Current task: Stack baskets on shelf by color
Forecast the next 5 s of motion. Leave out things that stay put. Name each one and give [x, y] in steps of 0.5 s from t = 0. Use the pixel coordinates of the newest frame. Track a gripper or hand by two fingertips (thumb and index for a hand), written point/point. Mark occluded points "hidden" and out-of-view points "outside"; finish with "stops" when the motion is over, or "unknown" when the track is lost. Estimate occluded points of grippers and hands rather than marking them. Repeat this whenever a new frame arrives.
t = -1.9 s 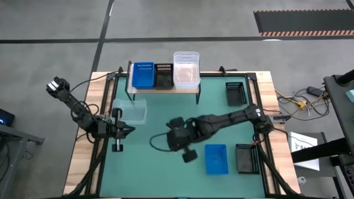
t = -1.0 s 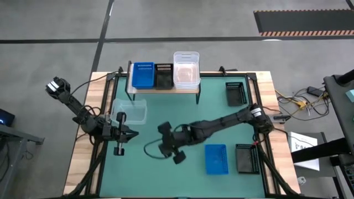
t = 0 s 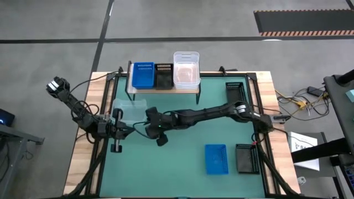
clear plastic container: [129, 112] [129, 112] [132, 115] [135, 120] [139, 121] [143, 122] [151, 130] [160, 115] [169, 93] [180, 70] [186, 56]
robot's right gripper: [146, 130]/[144, 123] [144, 120]/[142, 114] [147, 126]/[145, 122] [146, 136]/[144, 132] [150, 134]/[147, 130] [149, 137]/[149, 137] [155, 148]/[155, 148] [161, 153]/[161, 153] [167, 123]/[167, 123] [177, 81]/[177, 81] [180, 71]/[180, 71]

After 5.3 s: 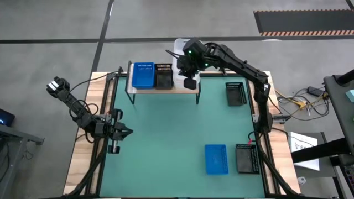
human hand: outside outside outside [200, 187]/[203, 182] [204, 189]/[207, 184] [206, 184]/[210, 178] [205, 185]/[209, 180] [205, 193]/[208, 188] outside outside outside
robot's right gripper: [179, 73]/[179, 73] [181, 77]/[181, 73] [180, 71]/[180, 65] [173, 43]/[173, 43] [174, 41]/[174, 40] [176, 33]/[176, 33] [178, 35]/[178, 35] [172, 41]/[172, 41] [177, 61]/[181, 57] [179, 81]/[179, 76] [180, 78]/[180, 74]

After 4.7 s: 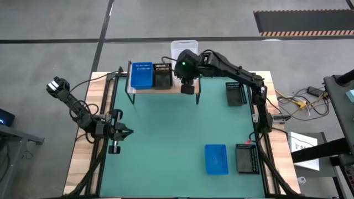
robot's left gripper: [132, 131]/[132, 131] [132, 131]/[132, 131] [132, 131]/[132, 131] [132, 131]/[132, 131] [132, 131]/[132, 131] [132, 131]/[132, 131] [132, 131]/[132, 131] [132, 131]/[132, 131] [136, 135]/[136, 135] [141, 140]/[141, 140] [147, 145]/[147, 145]
robot's right gripper: [179, 79]/[180, 75] [180, 78]/[180, 75] [179, 81]/[180, 77] [179, 79]/[179, 78] [181, 76]/[181, 76] [183, 72]/[183, 72] [181, 75]/[181, 73] [183, 84]/[183, 81] [185, 116]/[185, 115] [184, 139]/[184, 139] [205, 144]/[205, 144]

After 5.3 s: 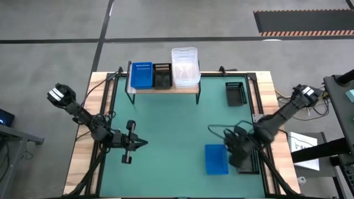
black plastic basket: [247, 159] [247, 158] [246, 157] [244, 152] [229, 137] [189, 111] [162, 86] [160, 71] [162, 73] stops
robot's left gripper: [147, 143]/[147, 143] [144, 139]/[144, 139] [140, 134]/[140, 134] [142, 137]/[142, 137] [143, 137]/[143, 137] [141, 135]/[141, 135] [128, 123]/[128, 123] [122, 118]/[122, 118] stops
robot's right gripper: [227, 153]/[227, 153] [250, 180]/[249, 177] [250, 182]/[249, 177] [247, 176]/[247, 175] [229, 153]/[229, 152] [186, 136]/[186, 136] [159, 100]/[159, 100] [157, 82]/[157, 82] [157, 81]/[158, 78] [155, 87]/[155, 85] [170, 121]/[170, 121]

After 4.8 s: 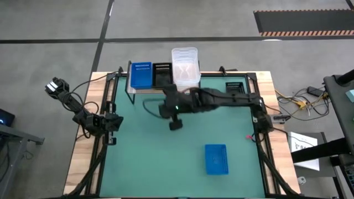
blue plastic basket: [216, 159] [216, 159] [216, 159] [216, 159] [215, 153] [206, 148] [192, 146] [178, 144] [168, 139] [161, 133] [161, 133]
robot's left gripper: [122, 117]/[122, 117] [124, 119]/[124, 119] [126, 121]/[126, 121] [127, 122]/[127, 122] [131, 126]/[131, 126] [130, 125]/[130, 125] [130, 125]/[130, 125] [130, 125]/[130, 125] [130, 125]/[130, 125] [141, 130]/[141, 130] [162, 150]/[162, 150]
robot's right gripper: [160, 107]/[160, 107] [181, 137]/[181, 137] [202, 153]/[202, 153] [212, 180]/[211, 172] [217, 184]/[216, 179] [218, 183]/[218, 181] [218, 170]/[217, 163] [191, 167]/[191, 167] [164, 143]/[164, 142] [171, 145]/[169, 139] [184, 139]/[183, 135]

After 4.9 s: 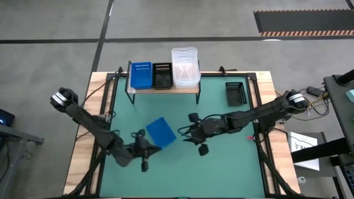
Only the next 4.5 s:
blue plastic basket: [161, 133] [161, 133] [162, 132] [164, 132] [163, 127] [154, 101] [146, 75] [143, 72] [142, 73] [142, 75]
robot's left gripper: [161, 148]/[161, 148] [162, 153]/[162, 153] [168, 141]/[170, 147] [169, 143]/[170, 144] [158, 136]/[158, 136] [137, 88]/[137, 88] [141, 79]/[141, 79] [141, 80]/[141, 80] [140, 79]/[140, 82] [147, 92]/[147, 96]
robot's right gripper: [181, 140]/[180, 136] [192, 137]/[191, 133] stops

